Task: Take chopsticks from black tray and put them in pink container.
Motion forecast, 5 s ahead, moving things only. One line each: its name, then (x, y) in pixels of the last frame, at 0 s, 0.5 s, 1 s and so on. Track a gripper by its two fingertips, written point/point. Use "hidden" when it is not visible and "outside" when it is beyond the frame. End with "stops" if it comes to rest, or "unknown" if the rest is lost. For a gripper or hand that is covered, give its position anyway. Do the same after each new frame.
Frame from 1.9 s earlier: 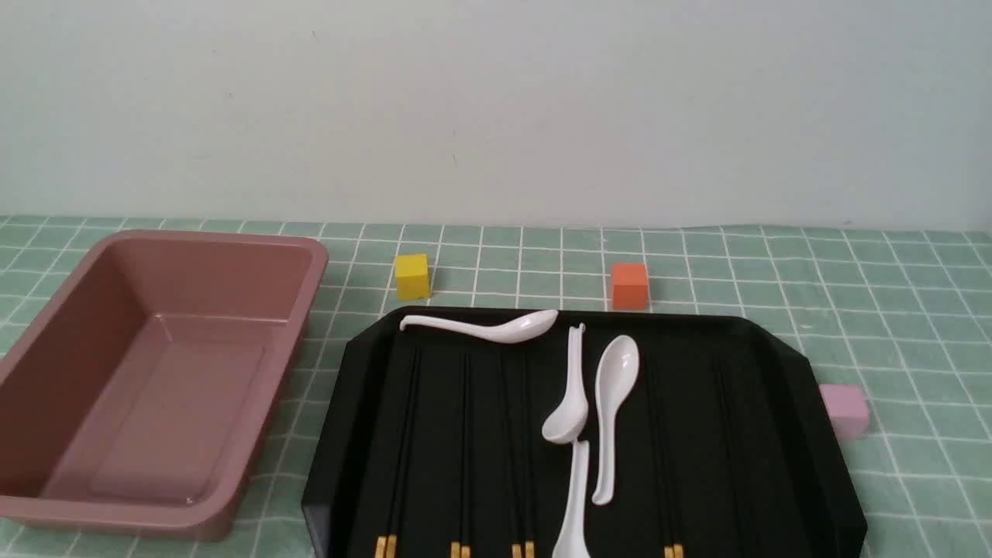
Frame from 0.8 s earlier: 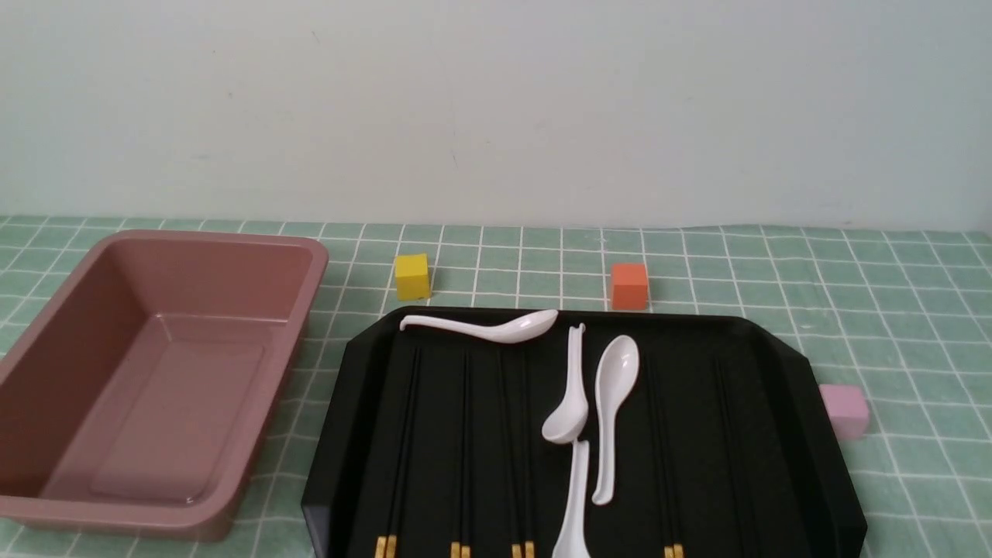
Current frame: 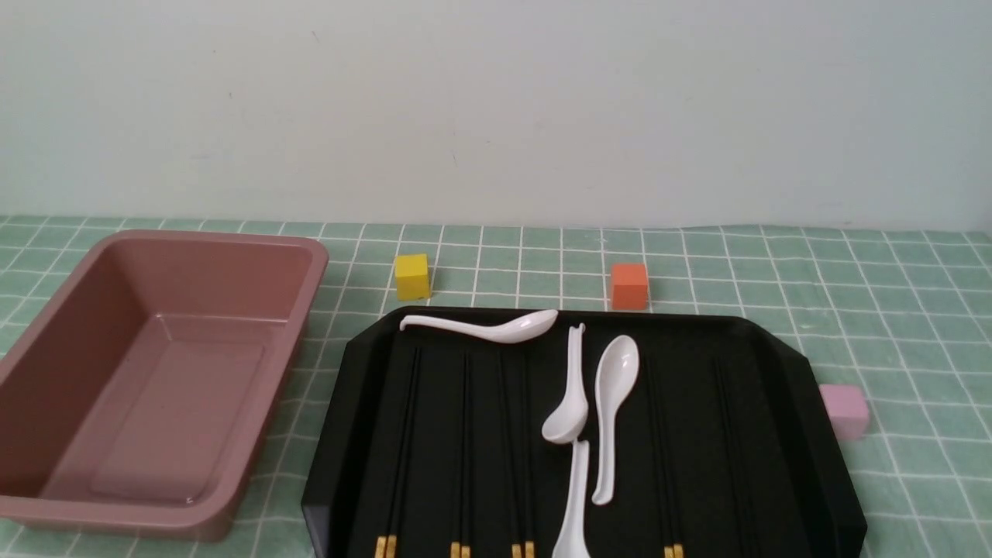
pair of black chopsticks with gold bands: (401, 457) (401, 457) (401, 457) (401, 457) (401, 457) (401, 457) (402, 457) (404, 457) (406, 440) (243, 328) (143, 307)
robot's left gripper: outside outside/(77, 536) outside (264, 533)/(264, 533) (406, 510)/(421, 510) (384, 475)/(419, 472) (395, 475)/(429, 473) (384, 479)/(418, 478) (403, 477)/(417, 476) (324, 309)/(342, 307) (118, 329)/(133, 320)

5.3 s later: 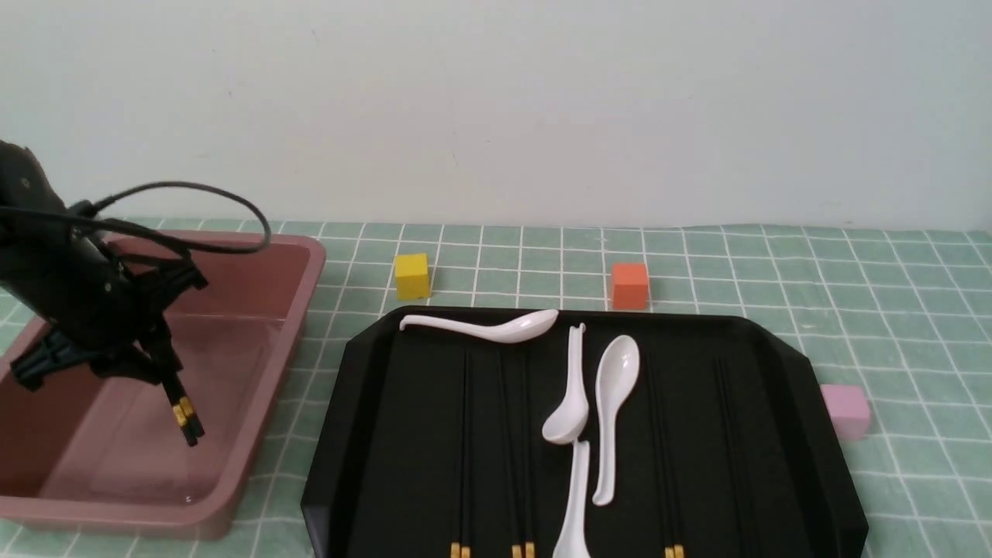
pair of black chopsticks with gold bands: (152, 352) (189, 400) stops
robot's left gripper: (160, 359)/(172, 350) (159, 381)/(185, 363) (89, 266)/(89, 266) (82, 461)/(82, 461) (71, 488)/(71, 488) (36, 483)/(36, 483) outside outside outside stops

